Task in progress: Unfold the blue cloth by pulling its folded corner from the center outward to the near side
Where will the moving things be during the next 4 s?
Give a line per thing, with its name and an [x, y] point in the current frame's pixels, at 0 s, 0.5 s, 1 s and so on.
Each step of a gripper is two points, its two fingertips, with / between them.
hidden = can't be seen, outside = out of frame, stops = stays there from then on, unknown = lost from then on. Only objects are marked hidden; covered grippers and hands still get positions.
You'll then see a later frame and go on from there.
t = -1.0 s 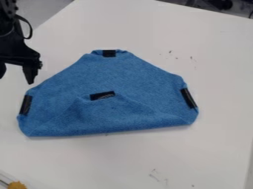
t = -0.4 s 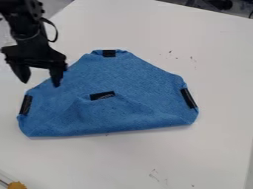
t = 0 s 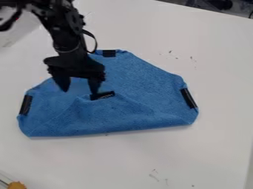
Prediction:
blue cloth with black tape: [108, 97] [108, 97] [108, 97] [107, 98] [106, 98] [103, 103] [100, 110] [99, 117] [100, 123]
black robot gripper: [65, 92]/[94, 95] [88, 90]/[114, 96] [100, 92]/[125, 99] [99, 96]/[118, 103] [101, 98]/[110, 102] [100, 117]/[106, 118] [97, 144]/[106, 144] [93, 160]/[112, 161] [90, 163]/[126, 163]

